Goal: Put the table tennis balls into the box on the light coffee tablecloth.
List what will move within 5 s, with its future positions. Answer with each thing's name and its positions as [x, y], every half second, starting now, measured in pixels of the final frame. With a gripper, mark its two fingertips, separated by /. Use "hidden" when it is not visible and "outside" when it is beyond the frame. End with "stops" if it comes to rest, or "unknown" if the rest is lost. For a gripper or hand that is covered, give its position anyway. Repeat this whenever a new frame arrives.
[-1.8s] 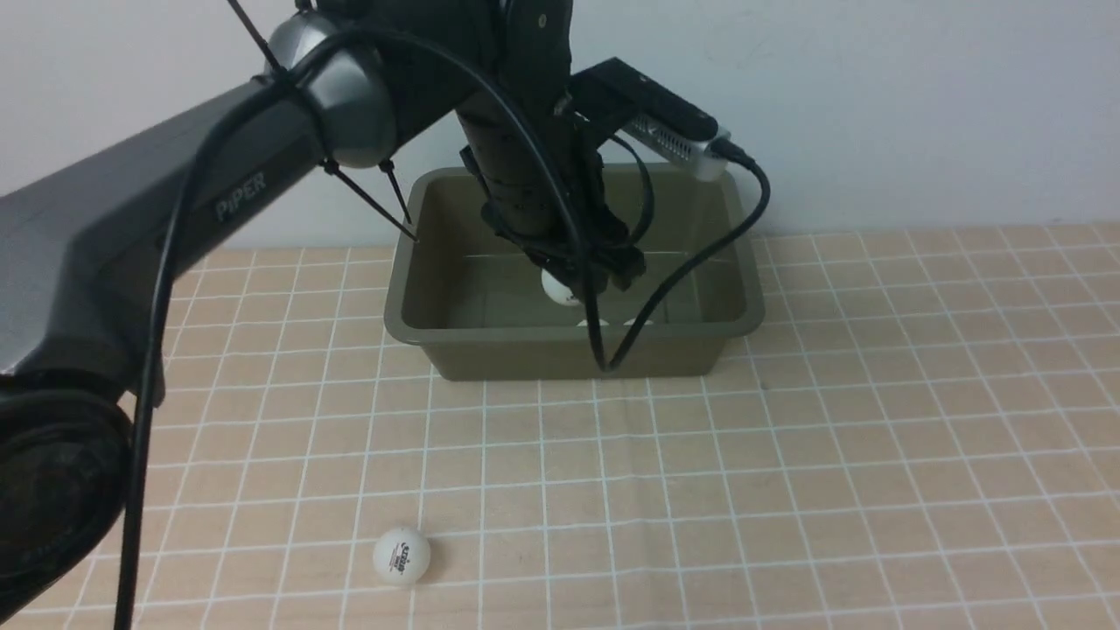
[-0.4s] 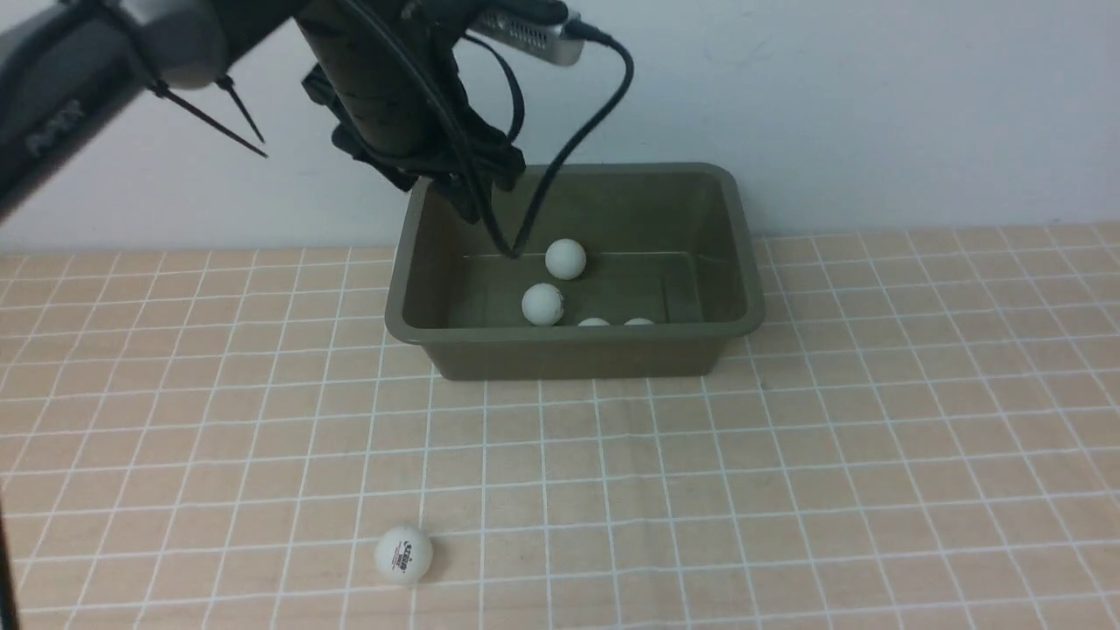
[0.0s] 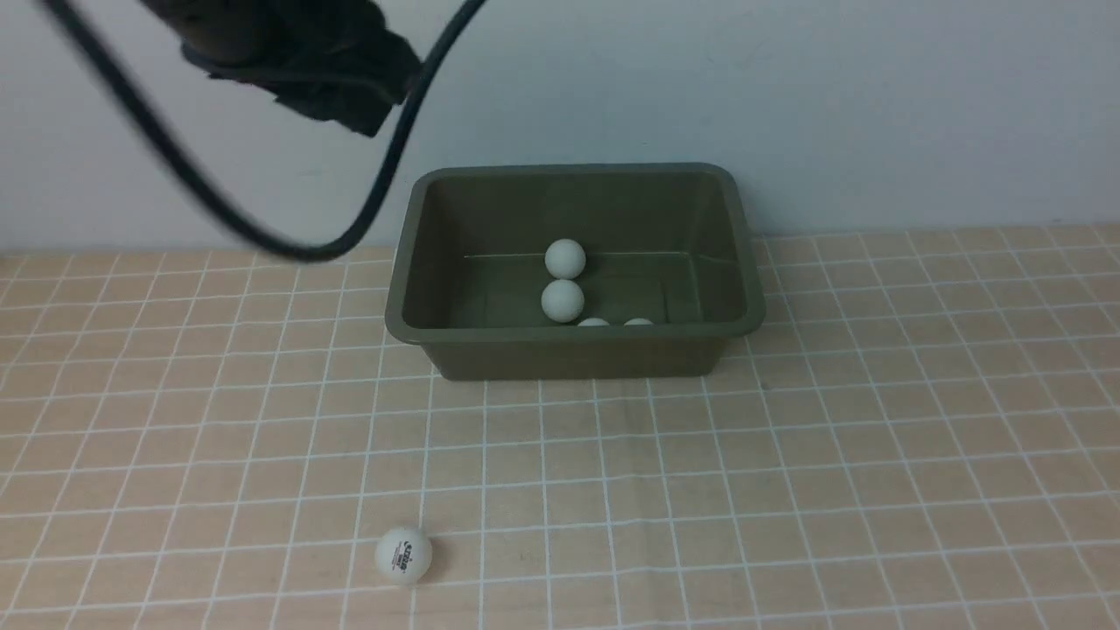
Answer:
white table tennis ball with logo: [403, 555] [403, 555] [403, 555] [403, 555] [403, 555] hidden hidden [457, 263] [486, 287] [511, 316] [525, 310]
robot's left gripper: [315, 96]/[367, 120] [287, 443]/[335, 465] [352, 488]/[394, 505] [366, 480]/[428, 504] [370, 523]/[433, 547] [371, 550]/[424, 570] [367, 524]/[413, 545] [440, 253]/[487, 271] [499, 258]/[541, 268] [479, 266]/[535, 281] [418, 52]/[418, 52]

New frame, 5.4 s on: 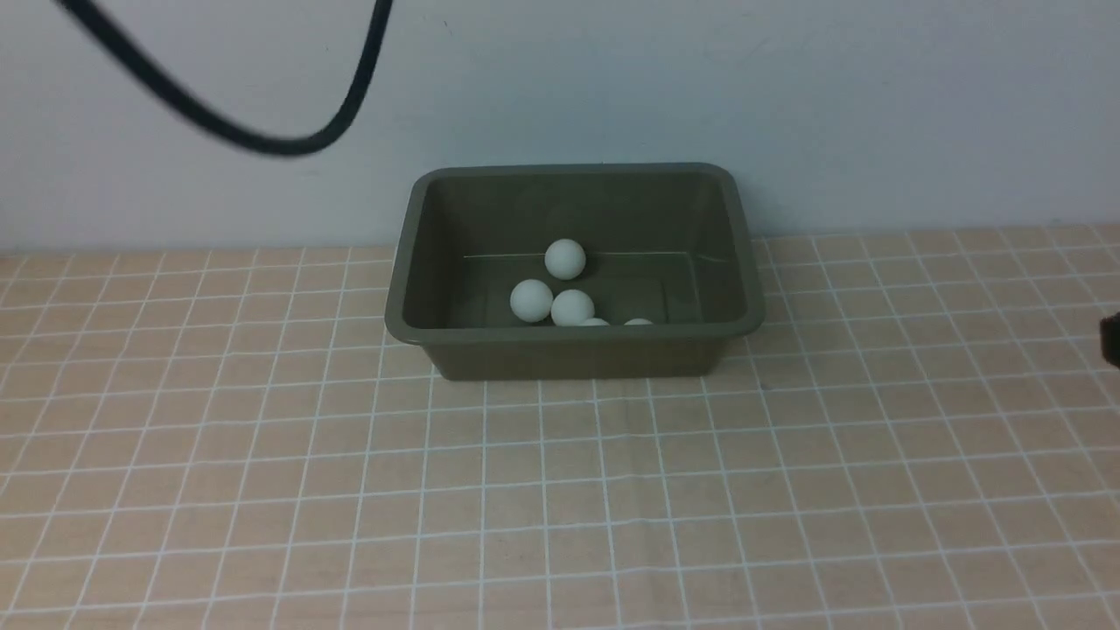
robot's left gripper: outside [310, 321]/[310, 321] [295, 395]/[295, 395] [295, 392]/[295, 392] [123, 446]/[123, 446] outside [18, 628]/[18, 628] stops
robot's right gripper: outside [1118, 310]/[1118, 310] [1108, 359]/[1108, 359] [1107, 406]/[1107, 406] [1107, 424]/[1107, 424] [1107, 427]/[1107, 427] [1107, 430]/[1107, 430] [1107, 443]/[1107, 443] outside outside outside

